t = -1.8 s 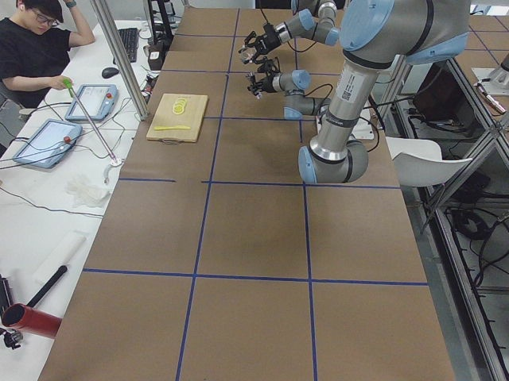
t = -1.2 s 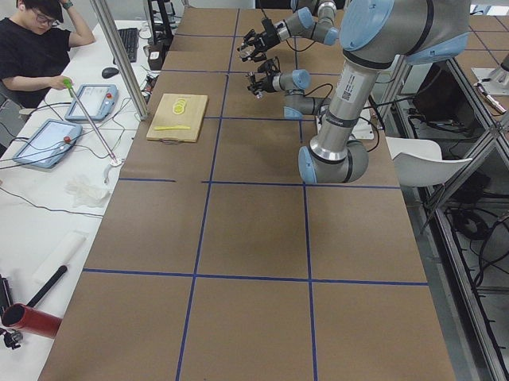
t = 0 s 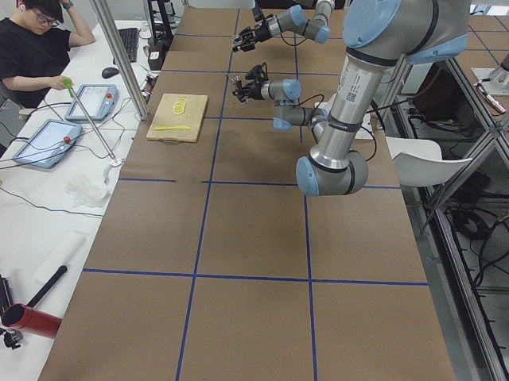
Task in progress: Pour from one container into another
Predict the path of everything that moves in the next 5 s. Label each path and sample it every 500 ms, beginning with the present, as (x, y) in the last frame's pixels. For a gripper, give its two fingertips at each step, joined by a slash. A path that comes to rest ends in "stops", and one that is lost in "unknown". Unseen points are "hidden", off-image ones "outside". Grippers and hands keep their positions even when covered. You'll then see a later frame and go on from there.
steel jigger: (239, 90) (230, 104) (221, 117) (222, 134) (222, 152) (223, 169) (231, 172) (239, 176) (243, 177) stops
small clear glass: (237, 44) (239, 44) (241, 45) (245, 46) (248, 46) (251, 46) (253, 47) stops
robot's left gripper: (235, 93)/(238, 90) (223, 98)/(225, 95) (216, 117)/(218, 114) (214, 142)/(215, 139) (213, 163)/(214, 159) (215, 175)/(215, 170) (225, 178)/(225, 174) (234, 180)/(234, 176) (236, 182)/(236, 179) stops
robot's right gripper: (231, 51)/(230, 45) (232, 52)/(232, 48) (236, 52)/(236, 47) (238, 49)/(239, 44) (241, 48)/(242, 43) (246, 50)/(247, 46) (248, 51)/(250, 47) stops

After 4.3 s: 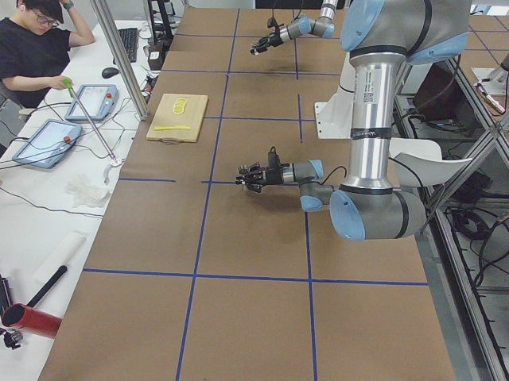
small clear glass: (254, 49) (255, 50) (255, 50) (256, 50) (256, 51) (256, 51) (257, 51) (257, 52) (258, 55) (259, 57) (261, 59)
robot's left gripper: (236, 182)/(236, 178) (237, 183)/(237, 179) (237, 183)/(237, 180) (237, 185)/(238, 179) (238, 185)/(238, 179) (241, 189)/(242, 172) (243, 190)/(245, 173) (248, 194)/(250, 177) (258, 191)/(260, 173) (266, 187)/(269, 168) (270, 183)/(273, 164)
robot's right gripper: (249, 53)/(250, 50) (250, 54)/(251, 50) (250, 54)/(251, 51) (250, 55)/(251, 51) (251, 55)/(252, 51) (251, 55)/(252, 51) (251, 56)/(252, 51) (251, 55)/(252, 51) (251, 56)/(252, 52) (254, 60)/(254, 56) (257, 64)/(257, 60)

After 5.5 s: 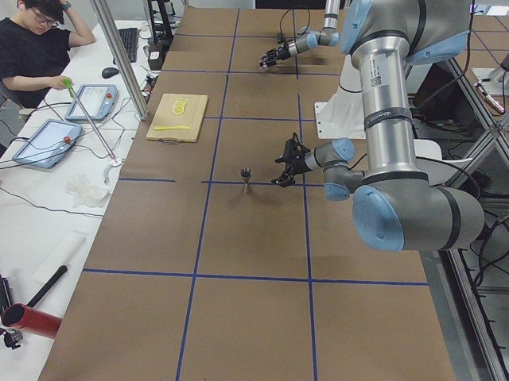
robot's right gripper: (259, 66)/(259, 62) (259, 67)/(259, 62) (261, 68)/(261, 60) (261, 68)/(261, 60) (261, 68)/(261, 60) (262, 69)/(262, 60) (264, 63)/(264, 55) (269, 65)/(268, 57) (278, 61)/(277, 54) (288, 58)/(286, 50) (287, 48)/(286, 41)

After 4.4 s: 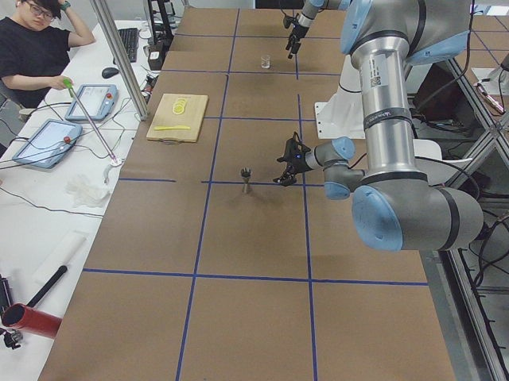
robot's left gripper: (274, 180)/(278, 162) (278, 175)/(282, 156) (285, 174)/(290, 158) (291, 176)/(296, 161) (266, 176)/(276, 163) (231, 198)/(247, 184) (211, 233)/(227, 214) (210, 252)/(223, 229) (205, 257)/(215, 232) (205, 269)/(216, 244) (204, 272)/(215, 247)
robot's right gripper: (287, 60)/(285, 52) (288, 50)/(287, 42) (284, 42)/(283, 35) (278, 36)/(276, 27) (267, 25)/(264, 15) (257, 16)/(254, 7) (253, 7)/outside (253, 9)/(252, 2) (248, 14)/(248, 7) stops

